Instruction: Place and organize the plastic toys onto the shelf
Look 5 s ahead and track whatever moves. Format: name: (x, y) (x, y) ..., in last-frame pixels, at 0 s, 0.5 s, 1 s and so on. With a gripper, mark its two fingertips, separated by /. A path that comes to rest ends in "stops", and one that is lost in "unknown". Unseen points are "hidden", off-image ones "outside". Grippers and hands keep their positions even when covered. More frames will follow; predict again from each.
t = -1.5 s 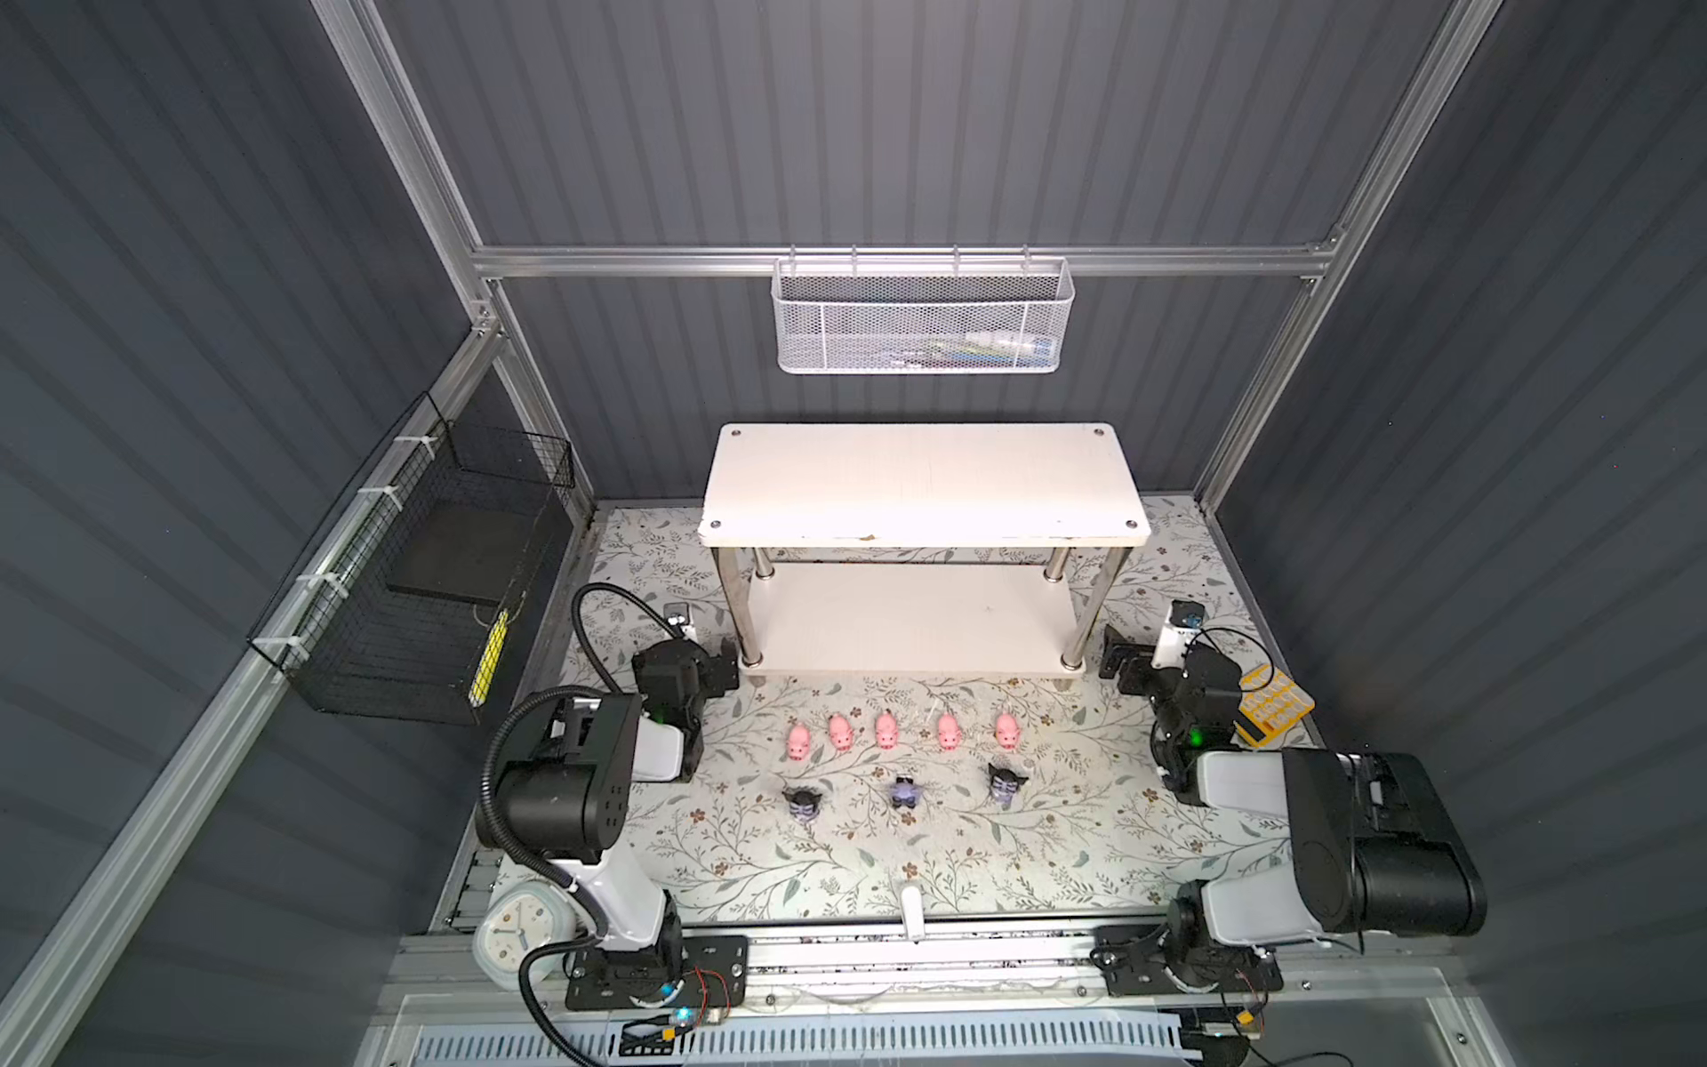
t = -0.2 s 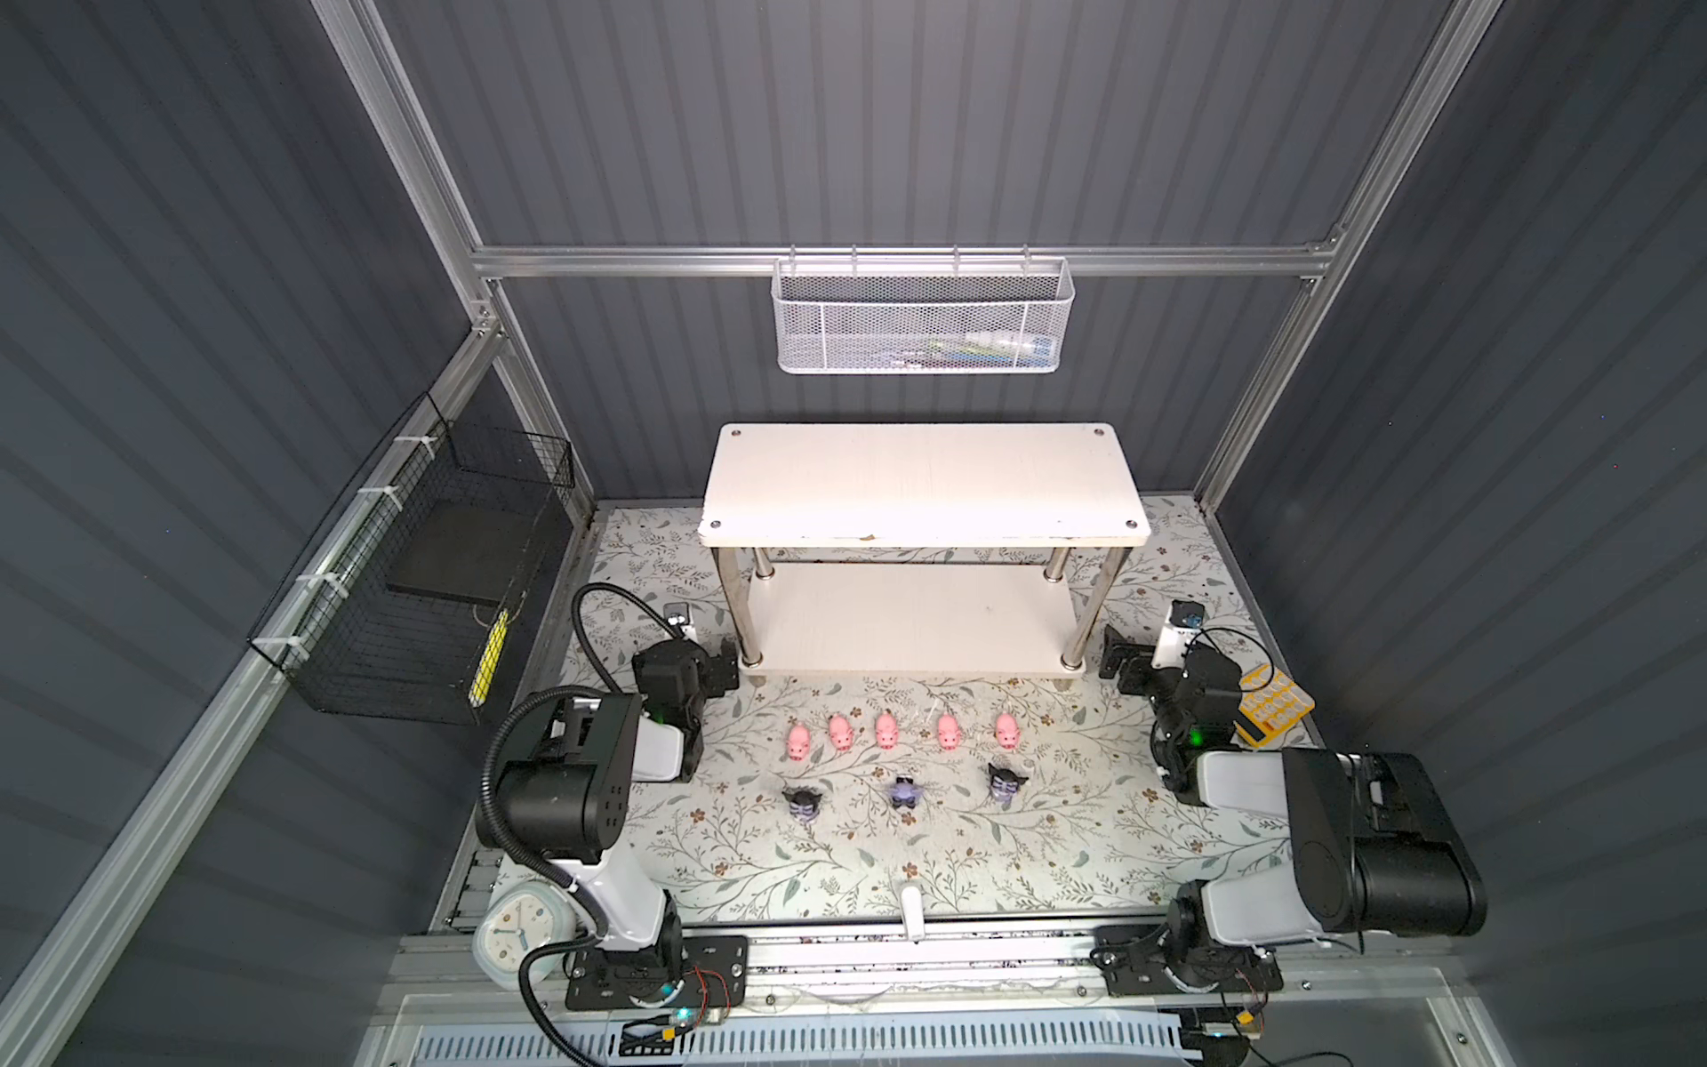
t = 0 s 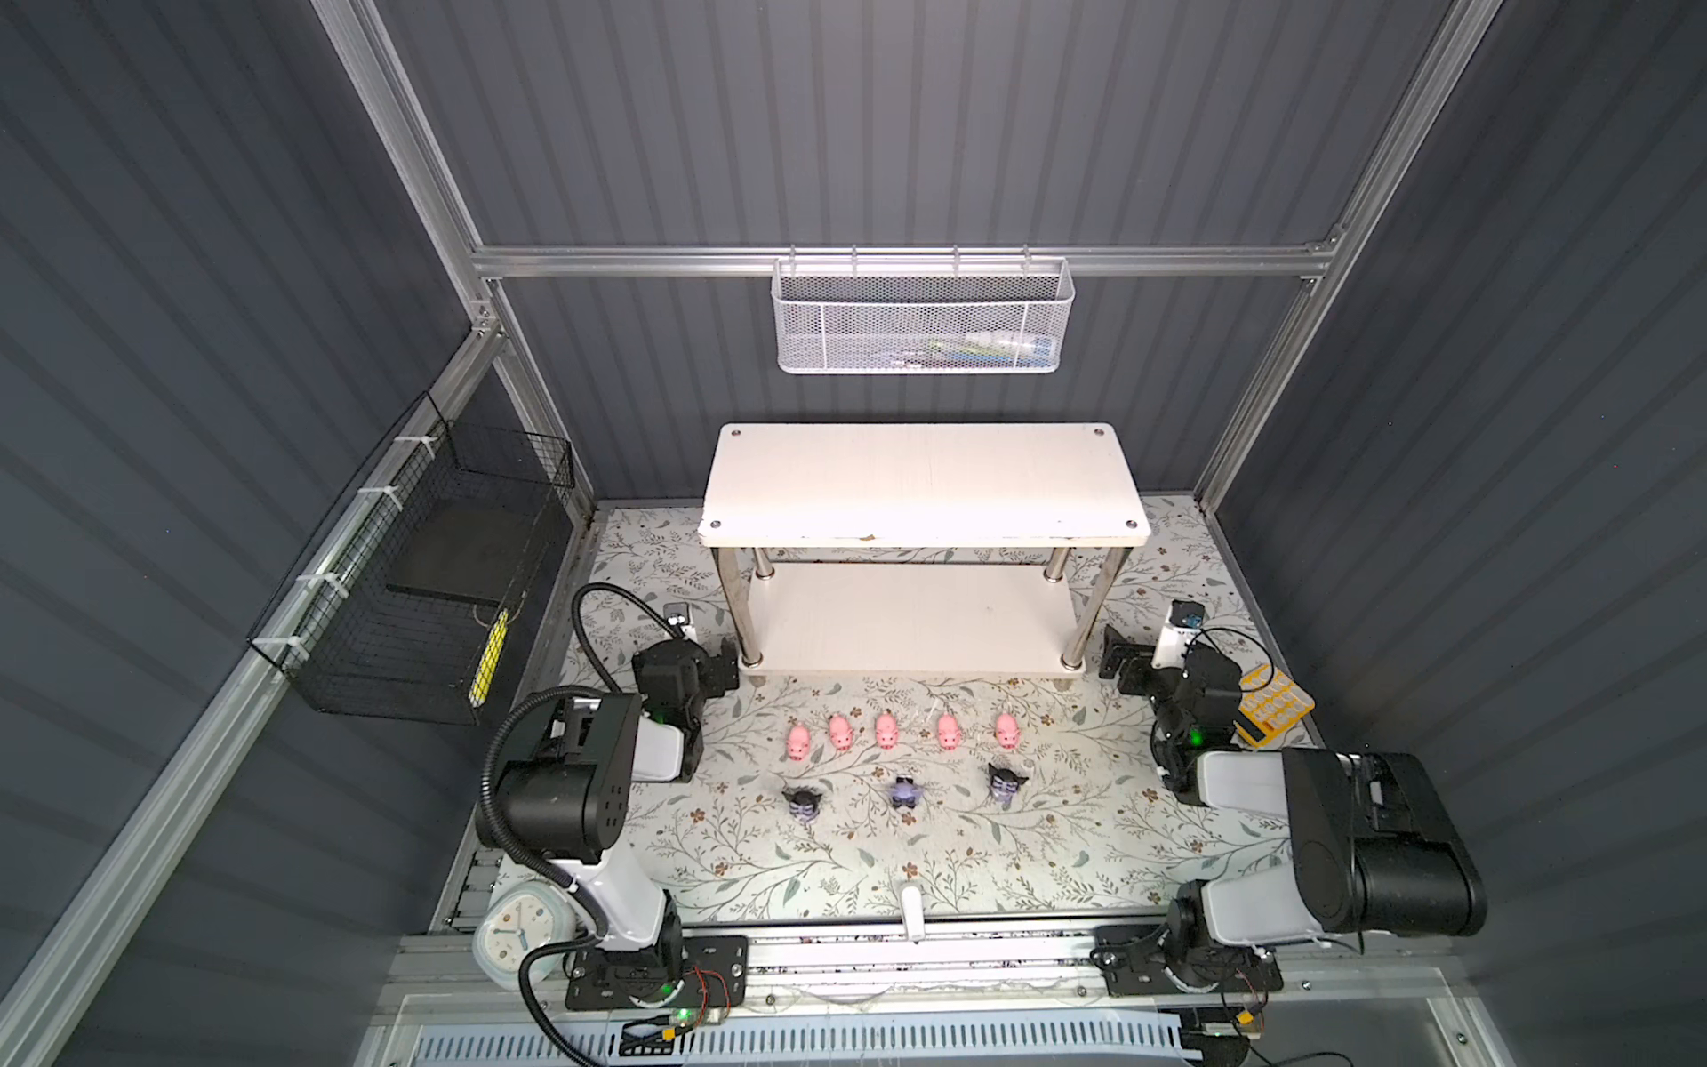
robot's left gripper: (662, 647)/(725, 641) (642, 637)/(708, 627) (620, 656)/(687, 630) (633, 707)/(697, 674) (655, 722)/(719, 692) (670, 723)/(733, 696) stops
robot's right gripper: (1114, 630)/(1177, 633) (1135, 603)/(1202, 612) (1161, 613)/(1226, 639) (1101, 682)/(1162, 701) (1039, 754)/(1099, 761) (981, 784)/(1042, 773) (974, 785)/(1030, 774) (972, 790)/(1018, 779) (980, 785)/(1014, 778) stops

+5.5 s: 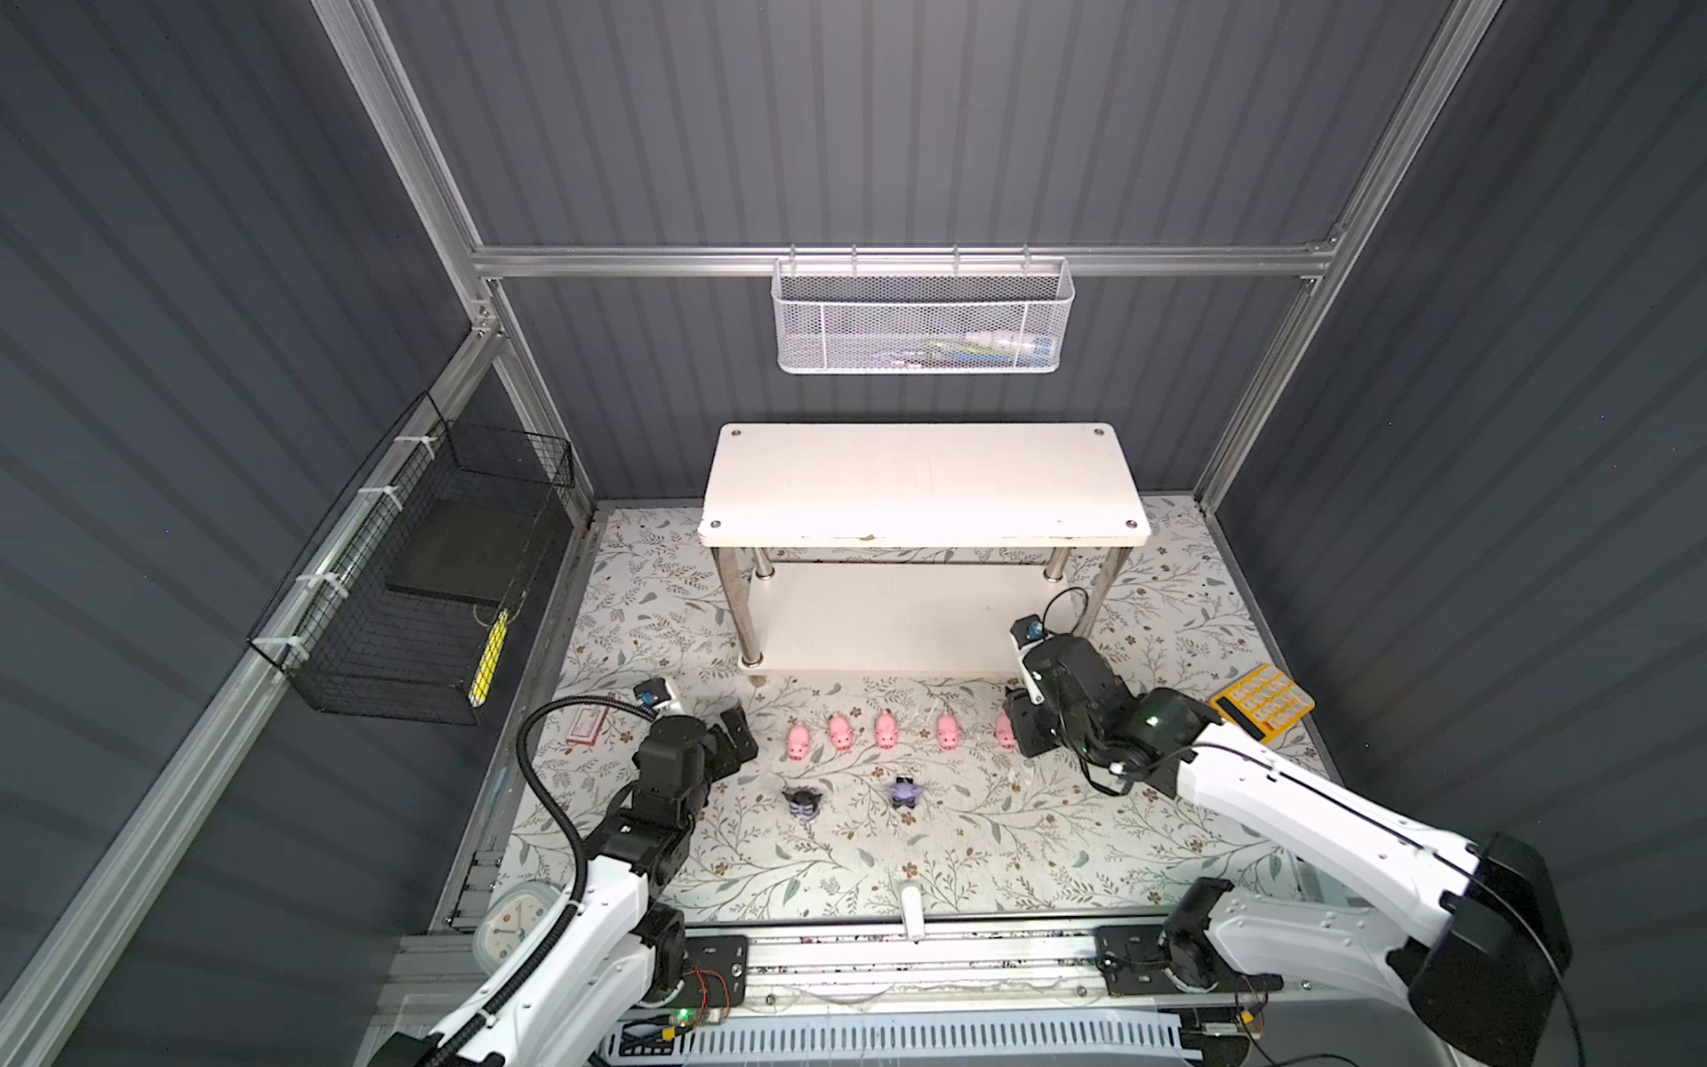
robot's right gripper: (1005, 705)/(1029, 696) (1007, 657)/(1029, 649) (1014, 637)/(1036, 630) (1009, 634)/(1031, 627) (1006, 628)/(1027, 621) (1006, 625)/(1028, 618) (1009, 631)/(1030, 624) (1008, 631)/(1032, 623) (1005, 630)/(1038, 620) (1009, 626)/(1048, 615) (1021, 639)/(1061, 628)

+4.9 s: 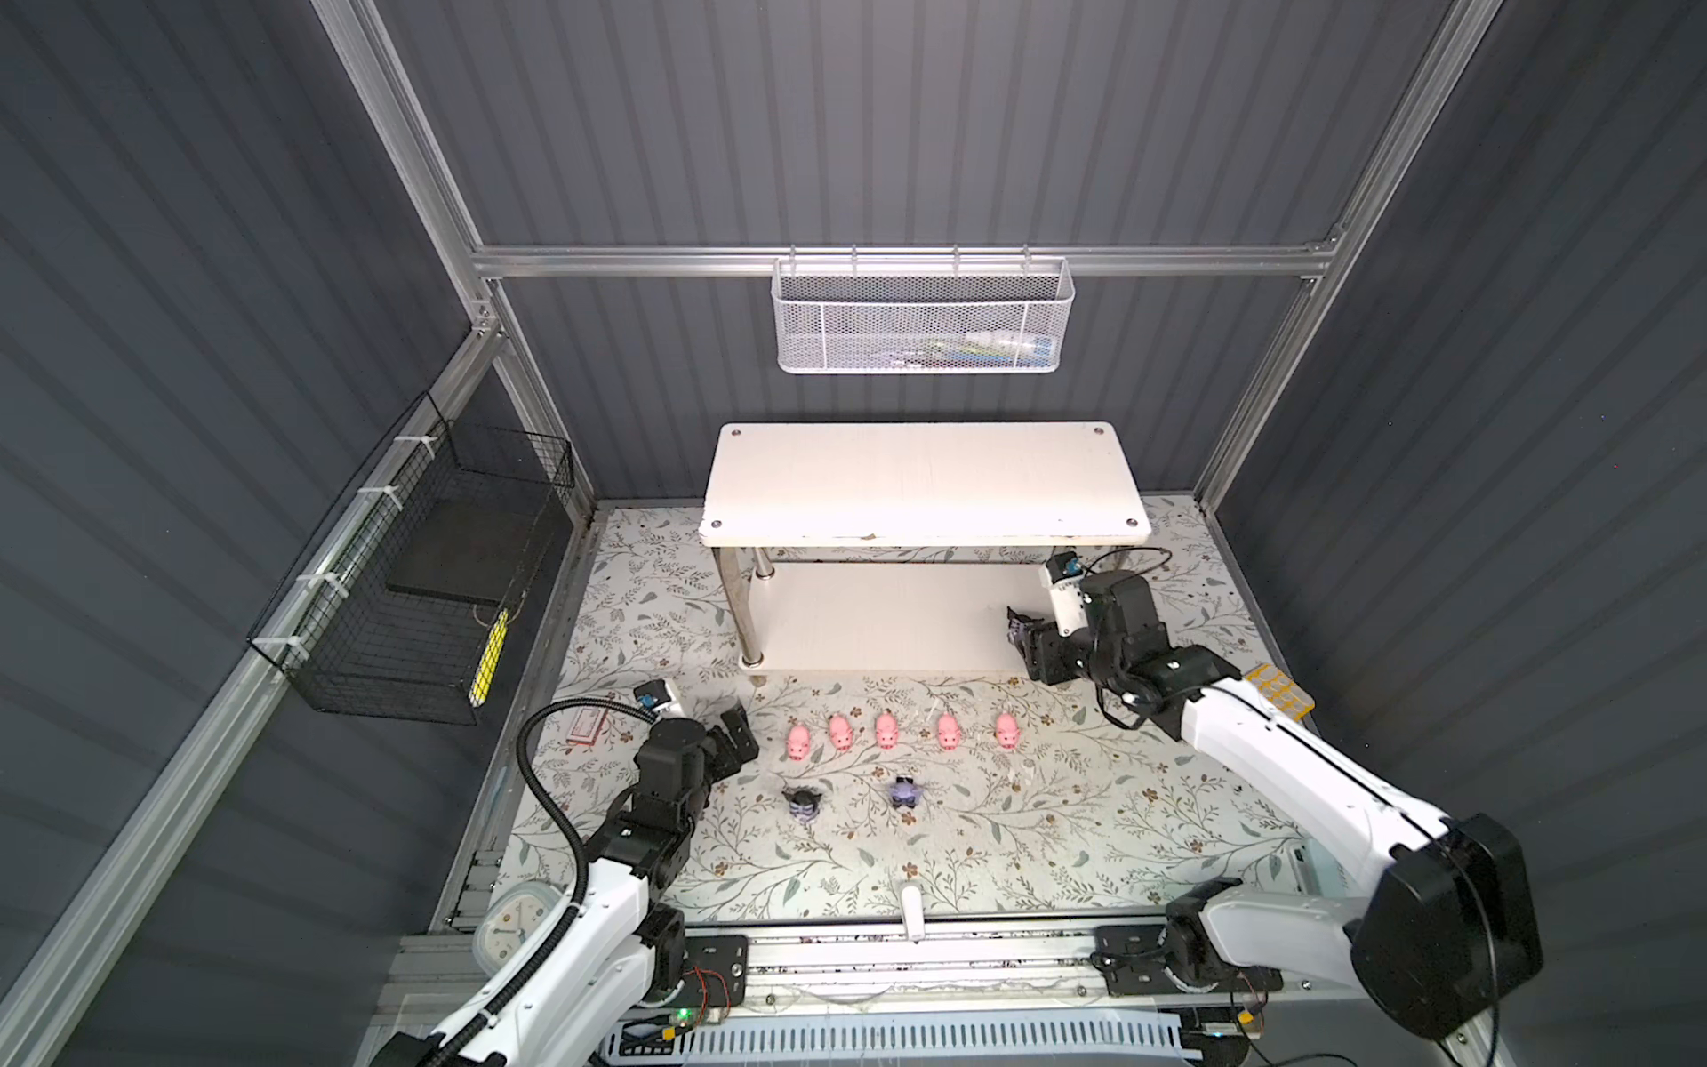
robot's right gripper: (1017, 636)/(1057, 626) (995, 675)/(1036, 653) (910, 801)/(946, 766) (892, 829)/(927, 792) (886, 815)/(922, 780) (881, 813)/(915, 779) (880, 805)/(910, 777) (884, 807)/(911, 781) (888, 806)/(909, 786) (894, 805)/(914, 786) (903, 754)/(923, 735)

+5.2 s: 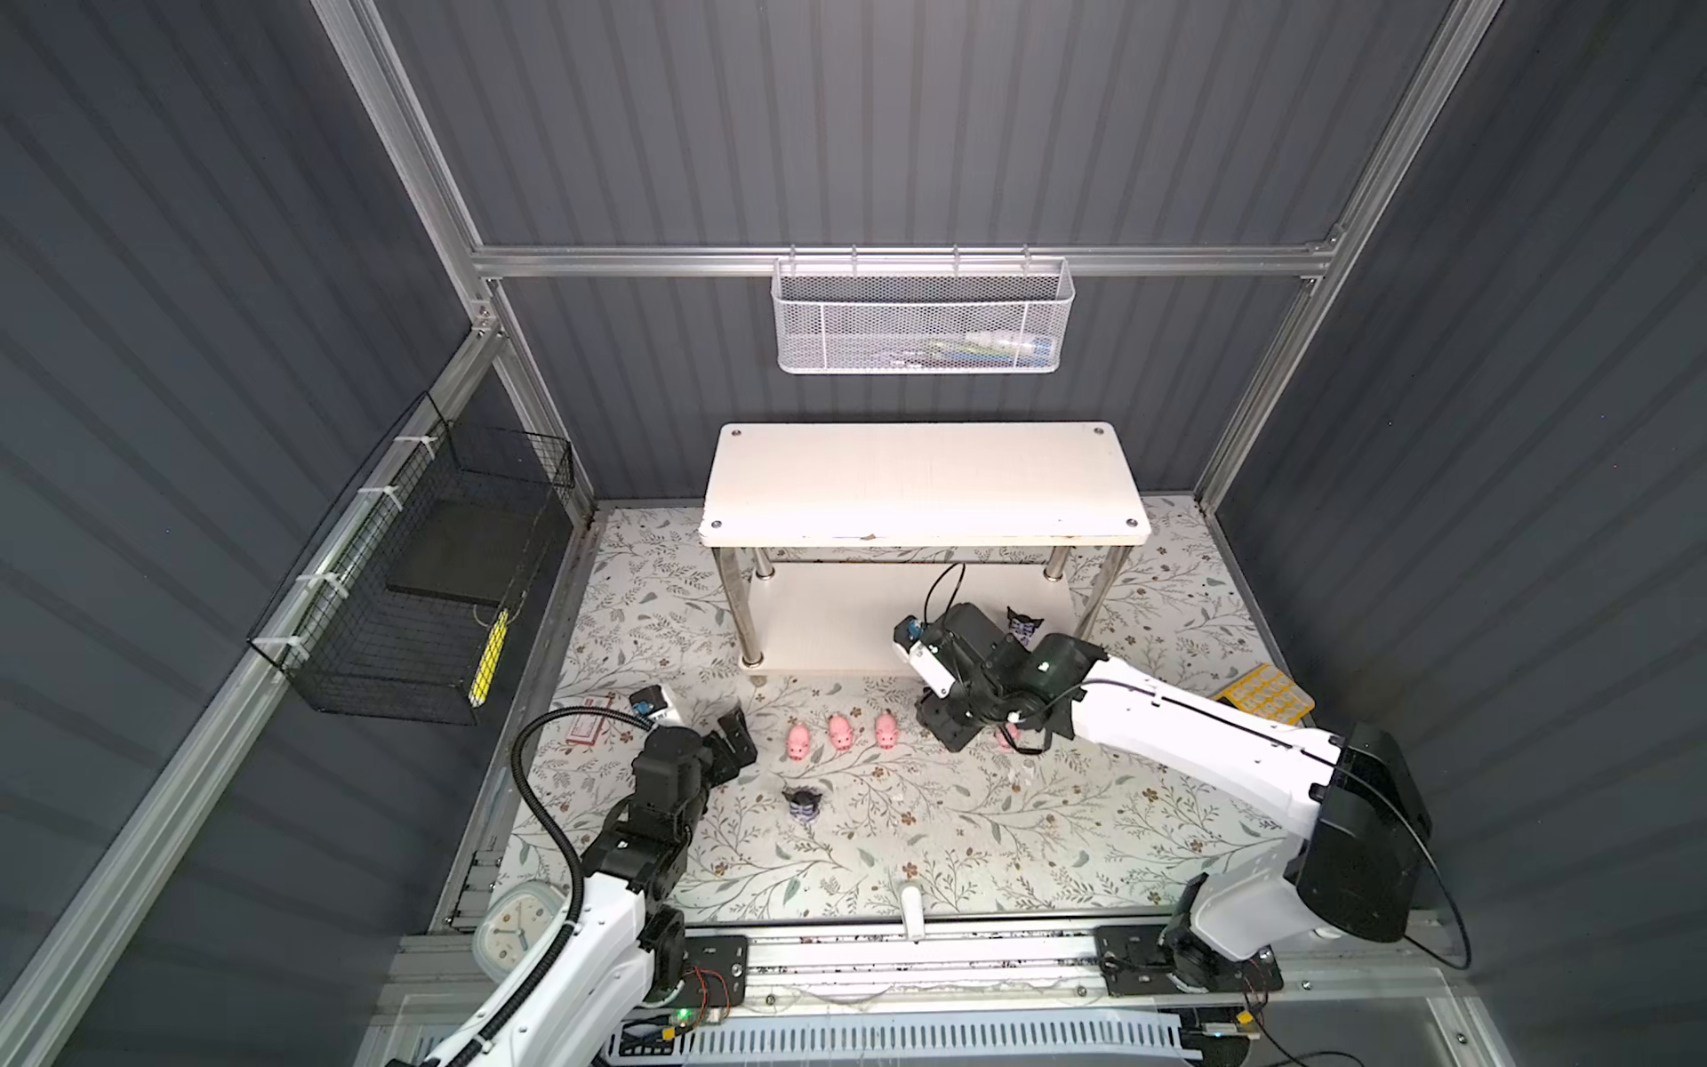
robot's right gripper: (916, 716)/(937, 698) (924, 669)/(944, 653) (920, 662)/(939, 647) (920, 653)/(939, 638) (923, 644)/(941, 631) (919, 635)/(938, 622) (918, 635)/(939, 621) (918, 636)/(942, 619) (919, 643)/(948, 624) (925, 638)/(958, 618) (937, 667)/(970, 646)

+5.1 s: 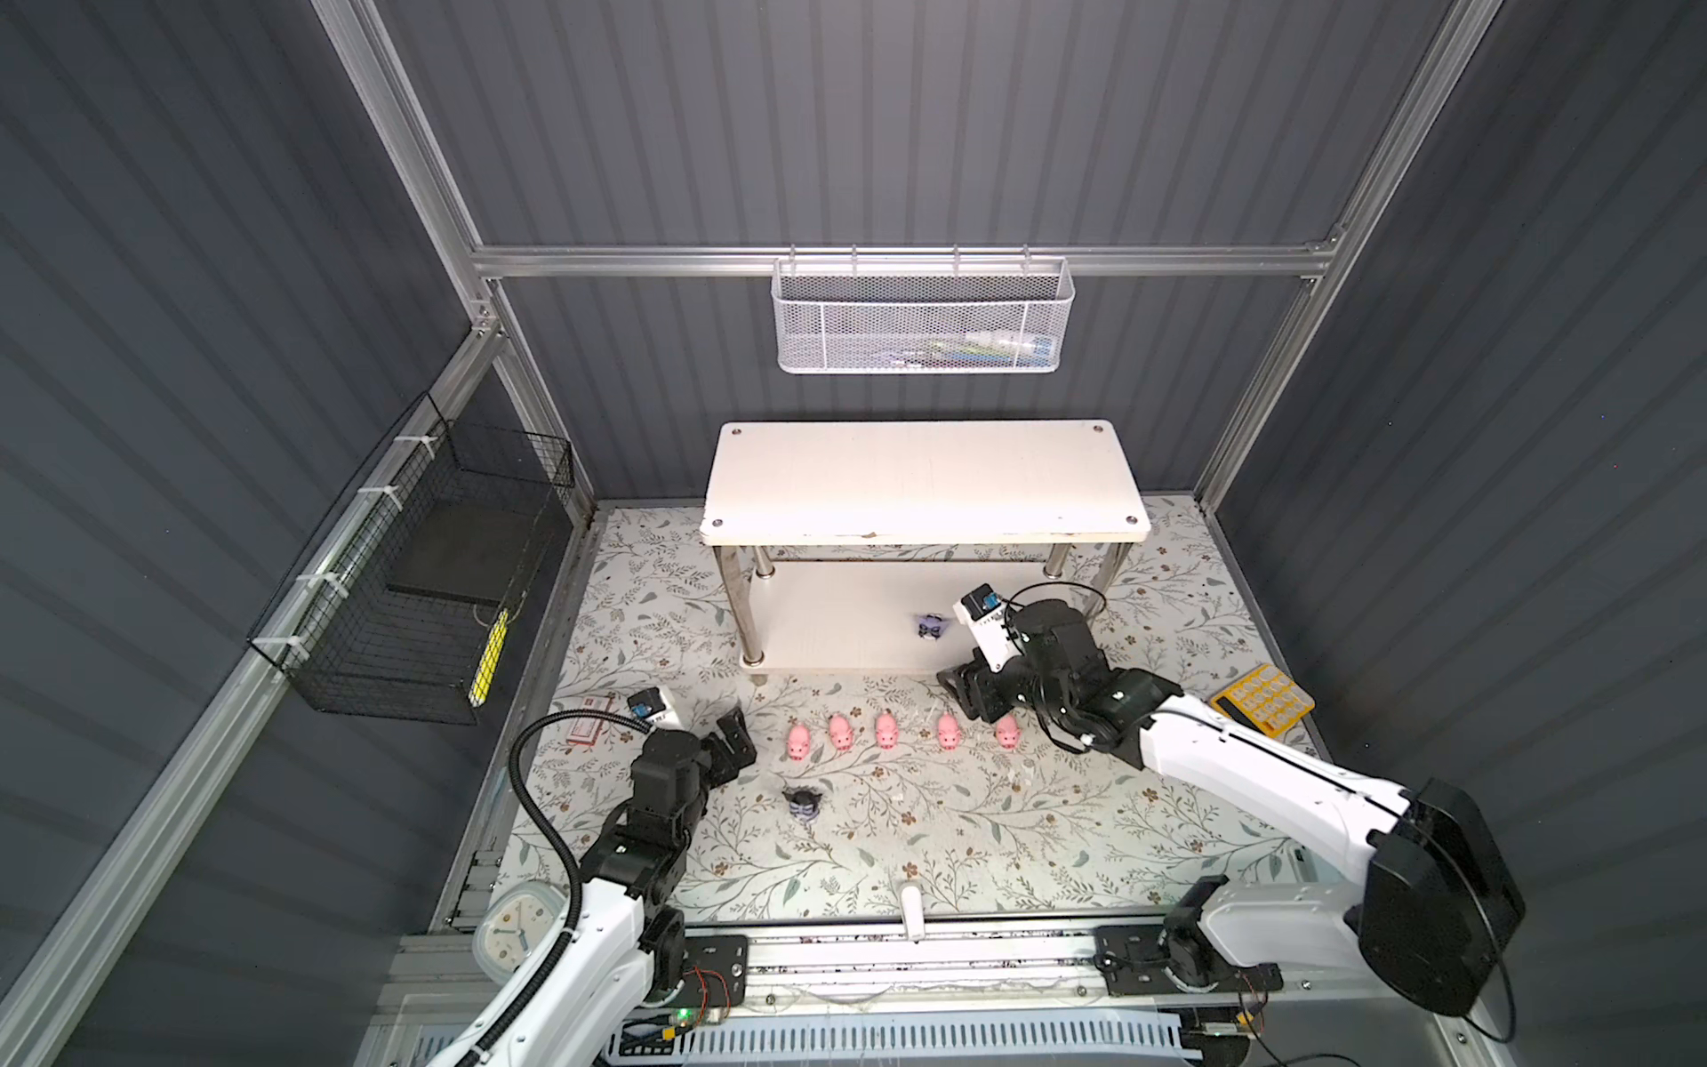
robot's left gripper: (680, 738)/(739, 712) (686, 719)/(745, 695) (700, 742)/(760, 724) (756, 737)/(825, 739) (761, 771)/(832, 776) (765, 793)/(835, 796) (759, 804)/(829, 804) (764, 806)/(833, 807) (770, 807)/(831, 807) (780, 807)/(827, 807) (789, 806)/(821, 806)
robot's right gripper: (938, 674)/(971, 652) (942, 709)/(974, 684) (941, 708)/(973, 684) (941, 712)/(974, 688) (942, 716)/(974, 694) stops

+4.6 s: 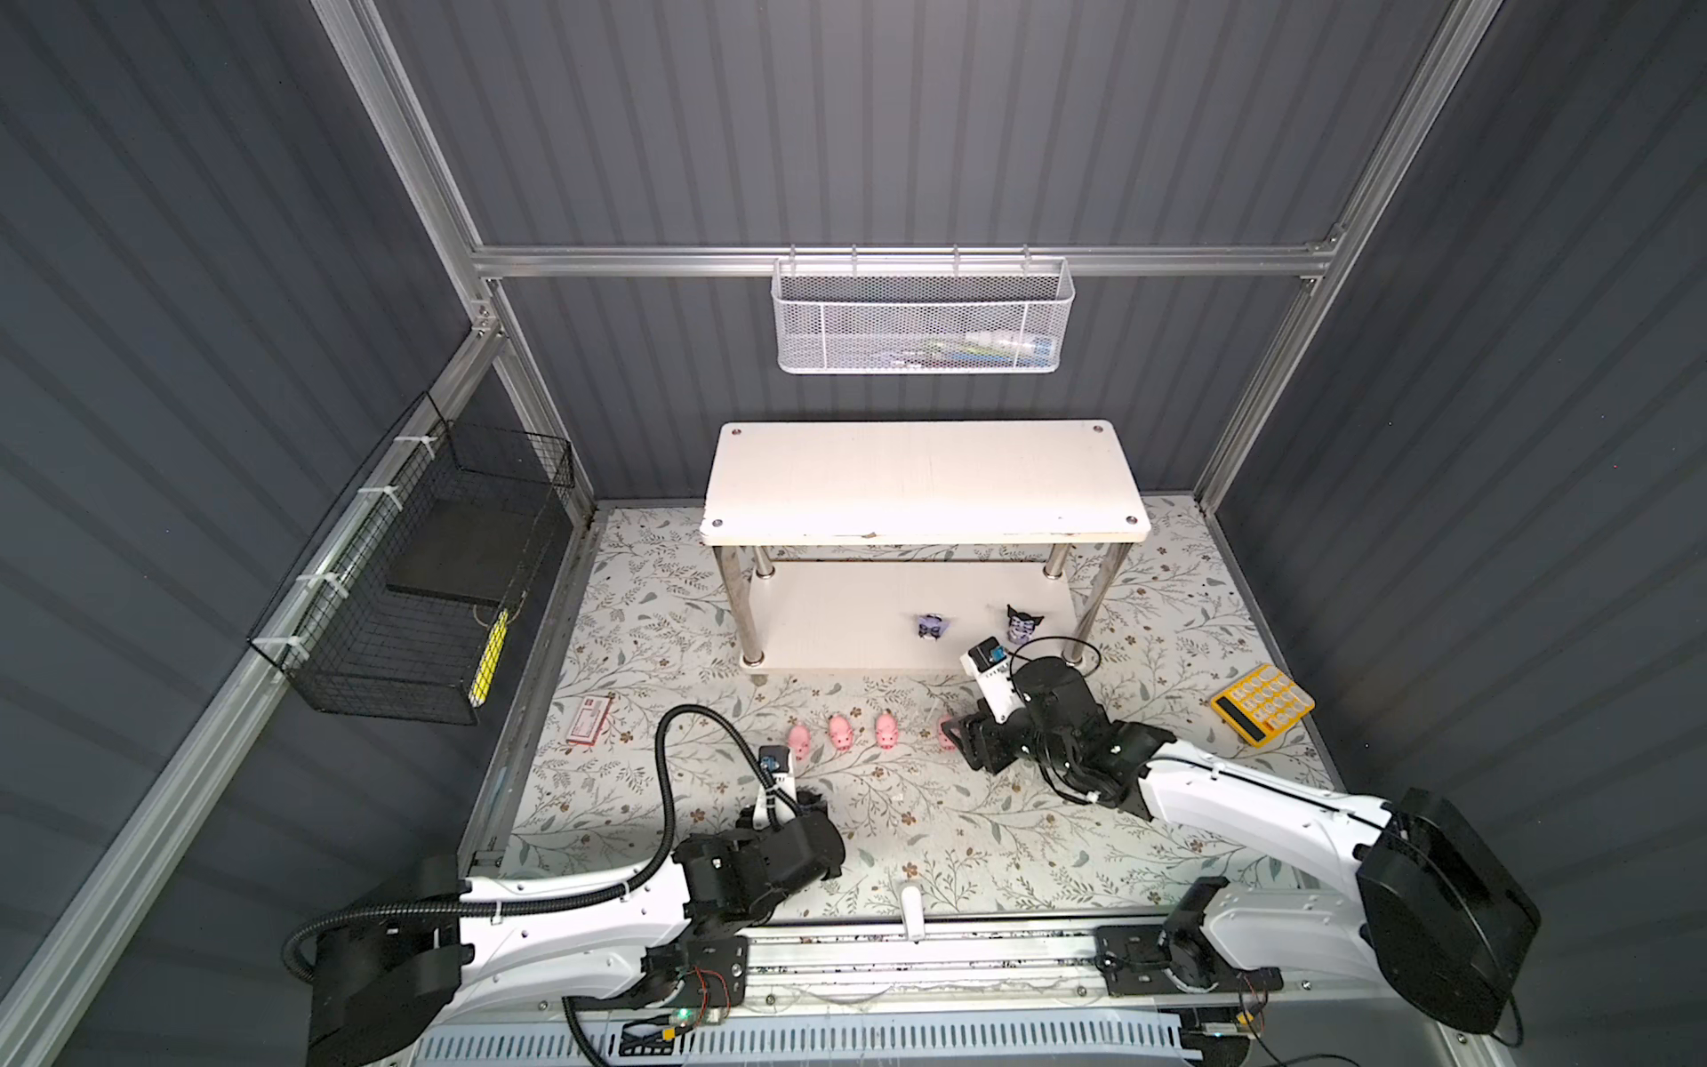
robot's left gripper: (783, 807)/(826, 807) (790, 805)/(822, 805) (785, 806)/(824, 806) (791, 805)/(820, 805) (793, 803)/(819, 803) (768, 798)/(824, 796) (769, 797)/(826, 802) (778, 789)/(828, 793) (793, 789)/(830, 793) (800, 788)/(826, 791) (807, 773)/(833, 774)

